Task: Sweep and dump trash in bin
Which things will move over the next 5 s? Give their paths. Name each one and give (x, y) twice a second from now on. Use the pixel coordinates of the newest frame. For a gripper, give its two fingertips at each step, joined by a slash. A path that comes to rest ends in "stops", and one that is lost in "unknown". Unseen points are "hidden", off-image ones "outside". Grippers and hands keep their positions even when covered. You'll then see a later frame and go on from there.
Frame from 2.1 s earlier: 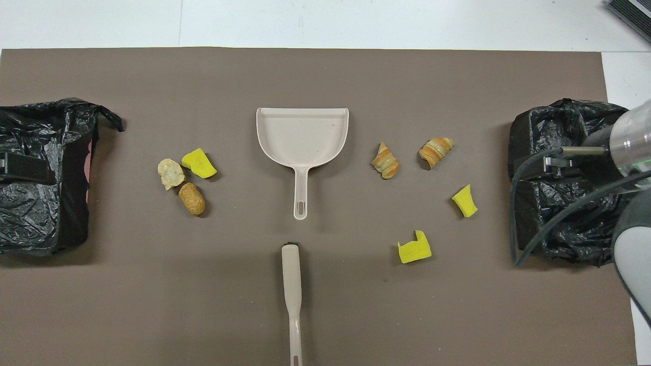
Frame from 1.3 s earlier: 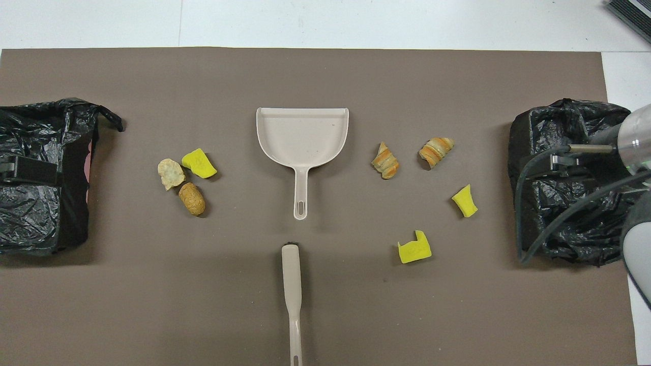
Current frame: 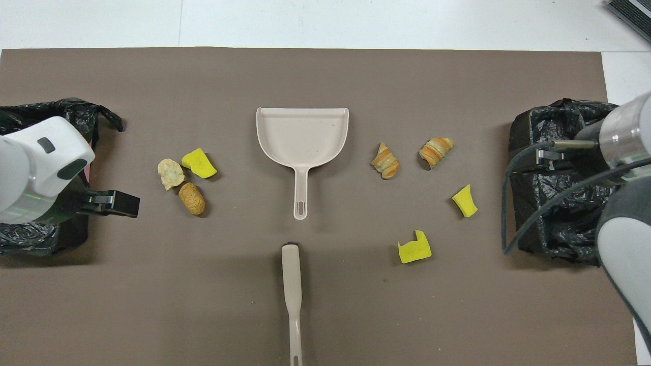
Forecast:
beige dustpan: (302, 147) (302, 147) (302, 147) (302, 147) (302, 147) (302, 147) (299, 146) (297, 143) (300, 142) (314, 157) (308, 174)
beige hand brush: (293, 305) (293, 305) (293, 305) (293, 305) (293, 305) (288, 307) (284, 308) (282, 309) (280, 309) (251, 305) (179, 280)
robot's left gripper: (130, 210)/(77, 208) (182, 235)/(133, 233) (253, 294)/(208, 290) (303, 320)/(264, 317) (309, 331)/(272, 329) (289, 335)/(279, 334) (283, 338)/(278, 338) (290, 339)/(267, 338) (284, 338)/(272, 338) (261, 335)/(249, 335) (190, 306)/(177, 307)
robot's right gripper: (571, 174)/(513, 170) (479, 148)/(428, 148) (391, 139)/(347, 138) (332, 160)/(292, 159) (316, 174)/(278, 175) (312, 180)/(277, 182) (307, 185)/(289, 186) (305, 183)/(292, 184) (320, 177)/(307, 182) (349, 179)/(340, 189) (349, 181)/(344, 193)

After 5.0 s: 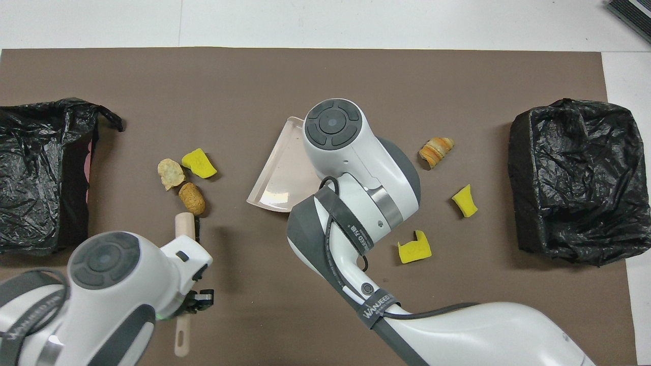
beige dustpan: (308, 174) (304, 176) (297, 179) (290, 179) (284, 178) (284, 178) (284, 178) (284, 178) (287, 176) (294, 171) (316, 159)
beige hand brush: (183, 283) (111, 225) (110, 198) (143, 201) (197, 203) (236, 205) (205, 215) (214, 228) (226, 224) (215, 220) (219, 240)
yellow sponge scrap: (199, 163) (199, 163) (199, 163) (199, 163) (239, 169) (269, 171) (271, 171) (272, 171) (274, 169) (280, 164) (304, 151)
small striped croissant: (170, 173) (170, 173) (170, 173) (171, 173) (215, 173) (255, 170) (257, 170) (257, 170) (260, 168) (265, 162) (273, 157)
brown oval bread roll: (192, 198) (192, 198) (192, 198) (192, 198) (217, 202) (249, 208) (242, 210) (249, 209) (259, 204) (266, 195) (288, 184)
robot's left gripper: (195, 309)/(182, 310) (110, 243)/(96, 245) (114, 222)/(102, 223) (147, 225)/(136, 225) (203, 225)/(192, 226) (248, 228)/(237, 229) (210, 231)/(198, 235) (225, 255)/(214, 258) (249, 240)/(239, 243) (221, 237)/(209, 239) (227, 263)/(214, 265)
robot's right gripper: (349, 181)/(344, 193) (347, 177)/(344, 190) (341, 171)/(340, 184) (333, 171)/(332, 183) (327, 169)/(327, 181) (327, 169)/(327, 181) (327, 169)/(327, 181) (328, 168)/(328, 181) (329, 168)/(328, 181) (337, 163)/(336, 175) (362, 153)/(361, 166)

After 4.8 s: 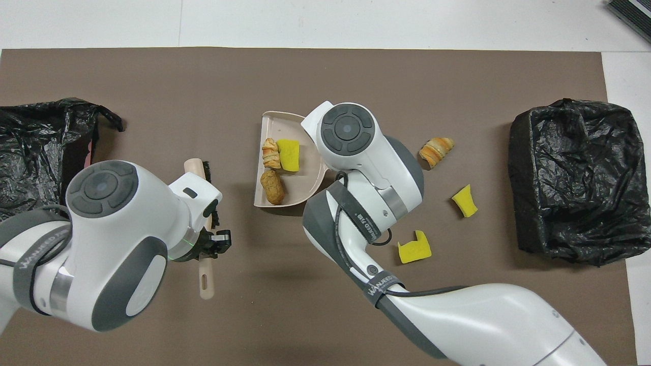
beige dustpan: (301, 163) (348, 153) (420, 148) (423, 154) (380, 169) (353, 175) (340, 173) stops
beige hand brush: (201, 227) (246, 259) (248, 251) (248, 220) (251, 210) (255, 213) (268, 212) (272, 216) (238, 194) (263, 200) (278, 209)
yellow sponge scrap: (288, 155) (337, 145) (410, 141) (415, 148) (371, 164) (342, 172) (328, 171) (327, 169) (325, 170) (327, 170) (339, 164)
small striped croissant: (271, 154) (277, 163) (284, 166) (287, 168) (287, 168) (287, 168) (285, 166) (285, 167) (280, 169) (284, 169) (312, 171)
brown oval bread roll: (273, 186) (321, 181) (394, 178) (398, 186) (358, 201) (332, 207) (318, 206) (317, 204) (315, 204) (317, 205) (328, 201)
robot's left gripper: (212, 251)/(200, 253) (262, 284)/(250, 287) (273, 293)/(261, 295) (255, 232)/(243, 235) (261, 233)/(250, 235) (262, 235)/(251, 236) (275, 234)/(264, 235) (283, 243)/(272, 243) (241, 213)/(229, 215) (270, 222)/(260, 222) (305, 233)/(294, 233)
robot's right gripper: (347, 156)/(346, 169) (406, 147)/(405, 161) (490, 142)/(489, 157) (491, 145)/(492, 159) (434, 151)/(436, 164) (395, 158)/(398, 170) (383, 157)/(386, 169) stops

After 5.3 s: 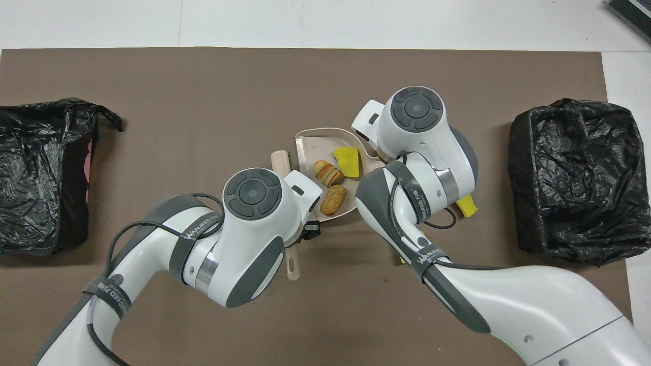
beige dustpan: (343, 169) (376, 145) (464, 126) (556, 137) (594, 152) (600, 161) (608, 164) (618, 161) (624, 160) (625, 158) hidden
beige hand brush: (287, 213) (275, 248) (278, 280) (275, 278) (273, 271) stops
yellow sponge scrap: (346, 161) (384, 134) (474, 116) (566, 128) (604, 145) (612, 154) (613, 155) (608, 151) (604, 148) (601, 147) (586, 151)
small striped croissant: (328, 173) (362, 146) (448, 127) (539, 139) (576, 153) (583, 161) (586, 163) (579, 166) (573, 168) (569, 166) (567, 166)
brown oval bread roll: (334, 199) (367, 176) (453, 160) (542, 172) (574, 184) (577, 192) (567, 192) (555, 186) stops
robot's left gripper: (296, 237)/(285, 238) (285, 270)/(273, 272) (285, 303)/(274, 305) (283, 303)/(272, 304) (281, 287)/(263, 289) (284, 265)/(246, 271) (220, 212)/(179, 220) (149, 200)/(106, 204) (107, 196)/(56, 198) (71, 201)/(12, 203) (59, 196)/outside
robot's right gripper: (387, 155)/(389, 167) (429, 130)/(430, 143) (533, 111)/(533, 127) (641, 132)/(640, 147) outside outside outside outside outside outside outside

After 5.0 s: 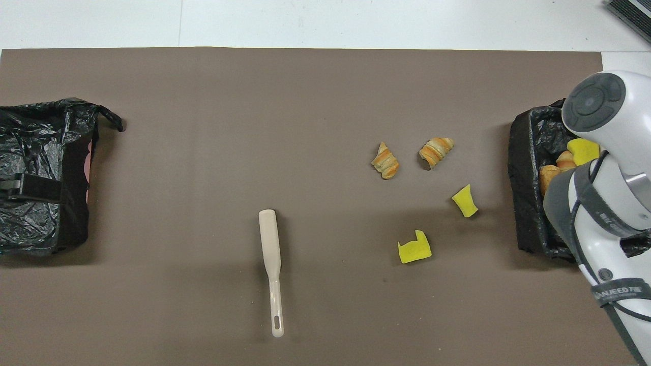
beige dustpan: hidden hidden (615, 155) (583, 143) (510, 118) (429, 92) (355, 92) (316, 112) (283, 129) (276, 129) (272, 132)
yellow sponge scrap: (584, 151) (576, 150) (566, 145) (554, 146) hidden (554, 146) stops
robot's right gripper: outside outside outside outside (580, 137)/(569, 152) (461, 126)/(447, 136) (376, 138)/(361, 142) (308, 164)/(294, 165) (293, 169)/(280, 170) (285, 169)/(272, 169) (282, 171)/(269, 172)

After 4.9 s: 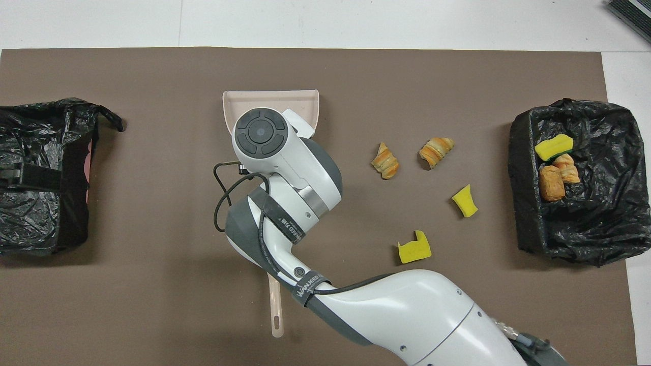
robot's left gripper: (58, 185)/outside (58, 185)/outside (58, 185)/outside (58, 185)/outside (58, 185)/outside (59, 185)/outside (106, 145)/(51, 148) (211, 136)/(166, 141) (258, 145)/(217, 149) (288, 167)/(249, 172) (297, 182)/(260, 185)
robot's right gripper: (282, 171)/(269, 172) (285, 170)/(269, 171) (286, 164)/(261, 165) (295, 196)/(257, 197) (308, 255)/(272, 260) (287, 291)/(252, 298) (294, 295)/(262, 301) (289, 299)/(263, 304) (291, 301)/(266, 306) (281, 307)/(270, 309) (284, 313)/(273, 313)

